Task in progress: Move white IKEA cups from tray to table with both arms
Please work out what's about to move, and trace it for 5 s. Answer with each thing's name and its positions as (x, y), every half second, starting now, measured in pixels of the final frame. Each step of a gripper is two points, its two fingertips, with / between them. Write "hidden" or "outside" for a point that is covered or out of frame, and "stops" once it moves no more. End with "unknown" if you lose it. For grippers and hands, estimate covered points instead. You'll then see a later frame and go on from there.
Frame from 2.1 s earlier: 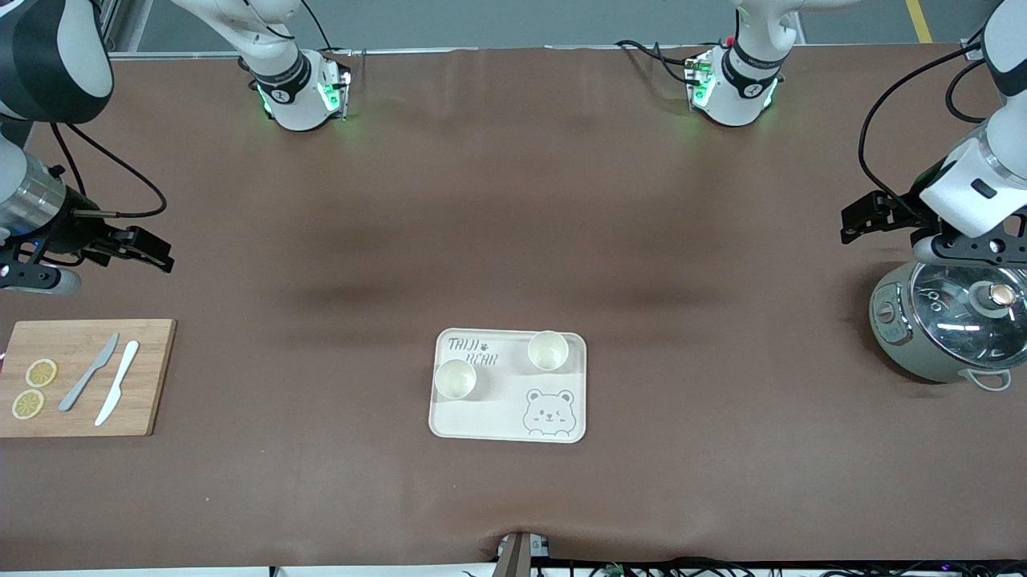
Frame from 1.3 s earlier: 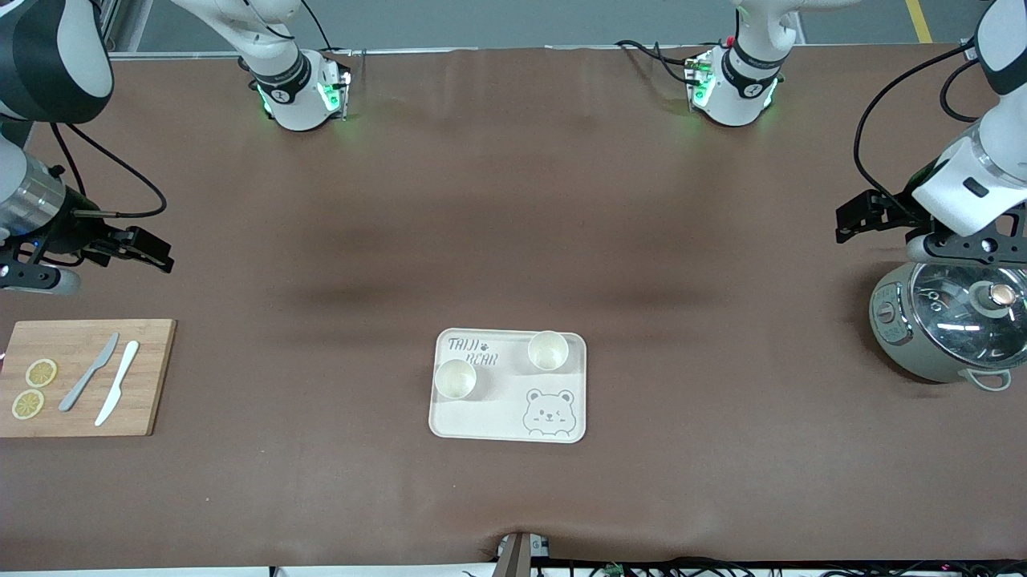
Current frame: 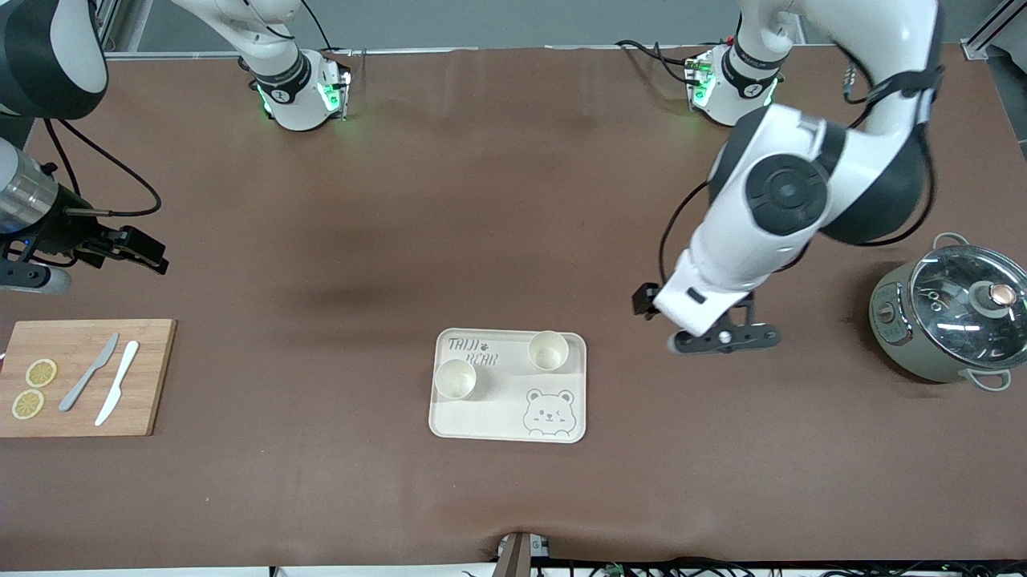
robot's left gripper: (649, 314)/(706, 310) (596, 329)/(650, 325) (573, 337)/(624, 335) (546, 347)/(594, 346) (545, 347)/(590, 347) (547, 347)/(592, 347) (551, 347)/(595, 348) (551, 348)/(595, 350) (546, 346)/(590, 348) (546, 347)/(588, 348) (557, 350)/(575, 351)

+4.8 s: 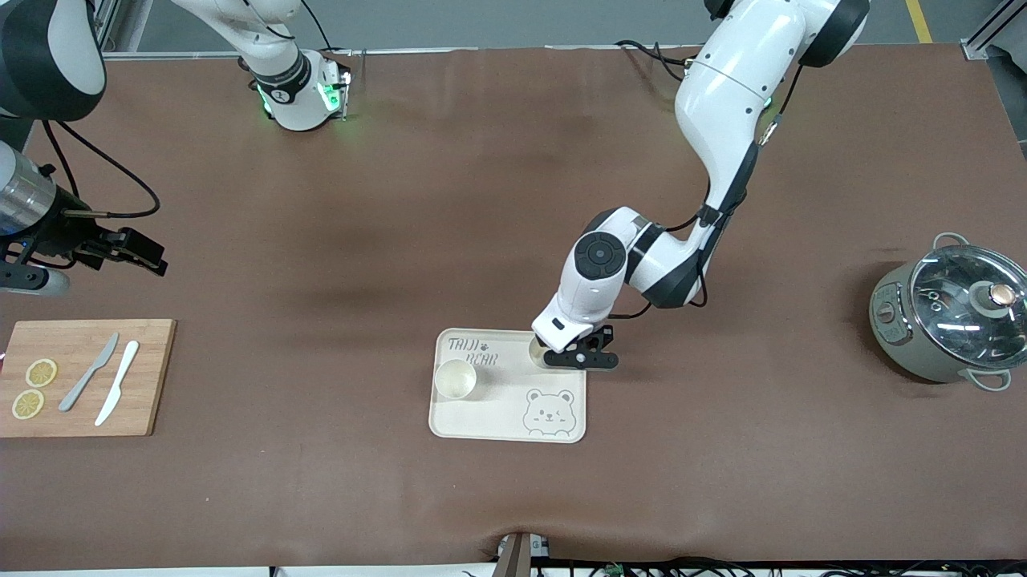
white cup: (549, 349) (550, 348) (552, 347) (567, 341) (627, 330) (708, 303) (748, 281) (768, 273) (762, 269) (758, 267) (755, 265)
robot's left gripper: (553, 349)/(580, 350) (565, 351)/(566, 351) (564, 353)/(566, 353) (585, 348)/(587, 348) (646, 337)/(648, 337) (724, 311)/(726, 311) (766, 290)/(768, 290) (785, 284)/(787, 284) (777, 279)/(779, 279) stops
robot's right gripper: (103, 264)/(161, 270) (103, 264)/(162, 270) (104, 264)/(162, 270) (104, 264)/(162, 270) (104, 264)/(162, 270) (105, 265)/(163, 271) (172, 271)/(228, 279) (283, 297)/(334, 314) (338, 328)/(385, 349) (367, 340)/(411, 362) (382, 344)/(420, 370)

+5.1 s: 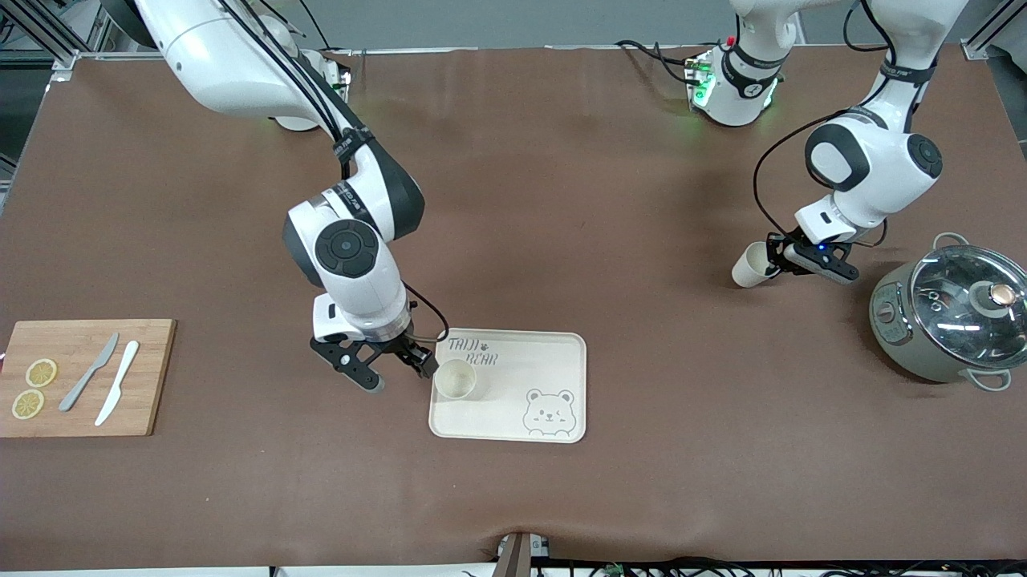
white cup: (754, 264) (754, 267) (753, 269) (753, 271) (763, 273) (773, 274) stops
robot's left gripper: (769, 274)/(770, 275) (765, 277)/(766, 277) (765, 279)/(767, 280) (768, 281)/(769, 282) (771, 282)/(773, 283) (788, 283)/(789, 283) (785, 280)/(792, 284) (780, 276)/(799, 286) (782, 278)/(801, 287) (784, 279)/(803, 289) (788, 273)/(807, 283)
robot's right gripper: (383, 344)/(421, 371) (395, 348)/(429, 377) (409, 348)/(438, 380) (411, 349)/(439, 381) (416, 347)/(446, 377) (419, 348)/(452, 374) (423, 355)/(447, 374) (430, 361)/(443, 371) (437, 367)/(439, 368) (438, 367)/(439, 368) (447, 358)/(448, 359)

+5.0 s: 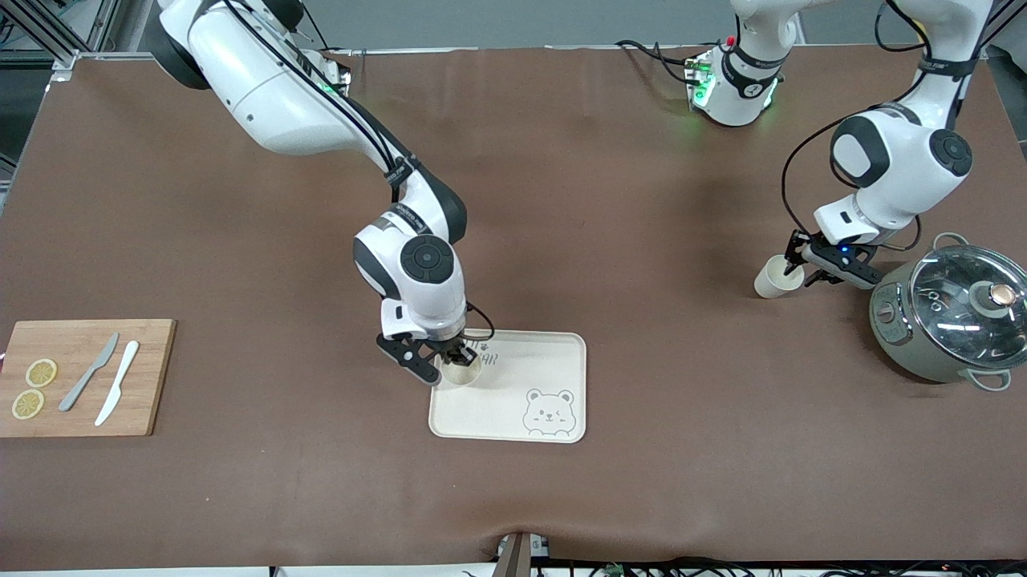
white cup: (461, 365) (446, 341) (343, 306) (239, 270) (169, 249) (176, 258) (194, 267) (206, 277) (218, 287) (232, 297) (244, 306)
robot's left gripper: (787, 273)/(807, 283) (814, 264)/(835, 275) (829, 263)/(855, 272) (826, 258)/(859, 265) (777, 255)/(822, 259) (775, 256)/(835, 260) (792, 257)/(853, 259) (805, 254)/(868, 255) (817, 249)/(880, 253) (864, 246)/(931, 250) (861, 236)/(926, 241)
robot's right gripper: (446, 359)/(447, 360) (431, 329)/(433, 330) (312, 287)/(314, 288) (214, 262)/(216, 262) (142, 249)/(143, 249) (156, 259)/(157, 259) (173, 269)/(175, 269) (183, 276)/(185, 276) (194, 292)/(195, 292) (219, 301)/(221, 301) (226, 307)/(227, 307)

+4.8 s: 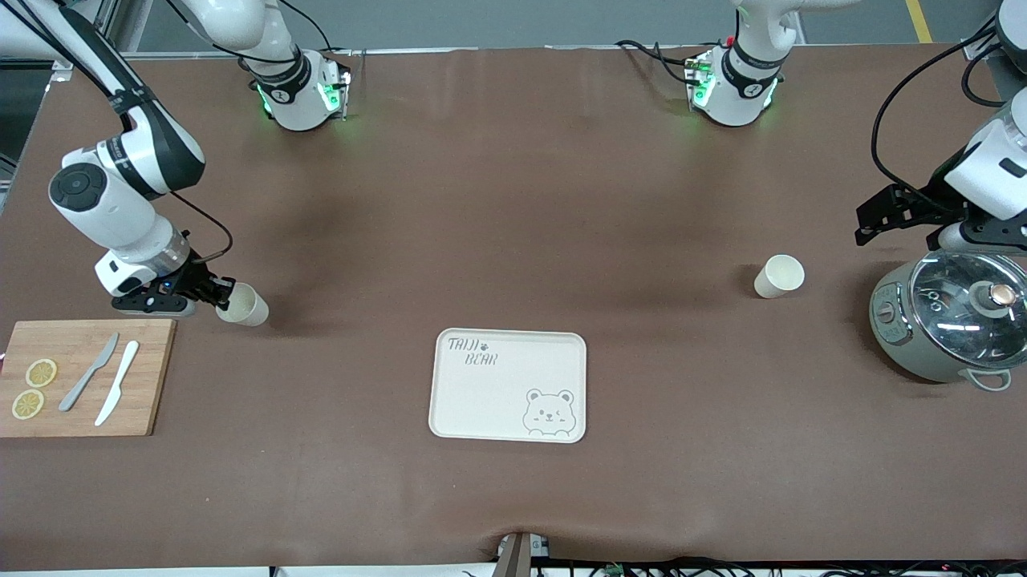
robot's right gripper: (223, 306)/(225, 306) (236, 308)/(237, 308) (236, 311)/(237, 311) (243, 314)/(245, 314) (232, 313)/(252, 315) (213, 312)/(255, 315) (173, 301)/(222, 307) (129, 261)/(186, 270) (66, 216)/(124, 217) (68, 210)/(129, 210) (91, 221)/(150, 221)

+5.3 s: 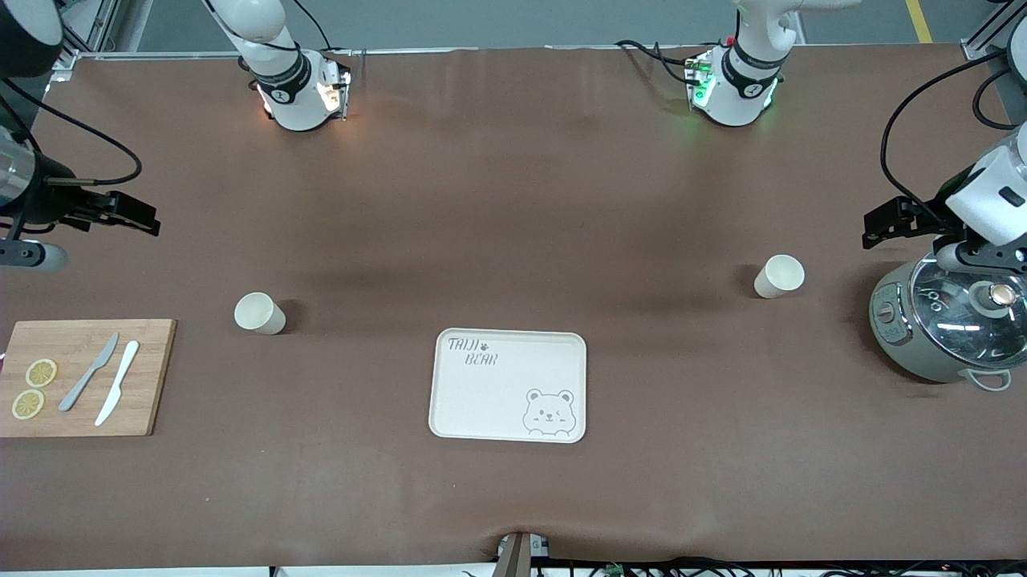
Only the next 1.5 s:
robot's right gripper: (94, 225)/(157, 229) (73, 207)/(140, 217) (16, 197)/(86, 207) (12, 195)/(81, 205)

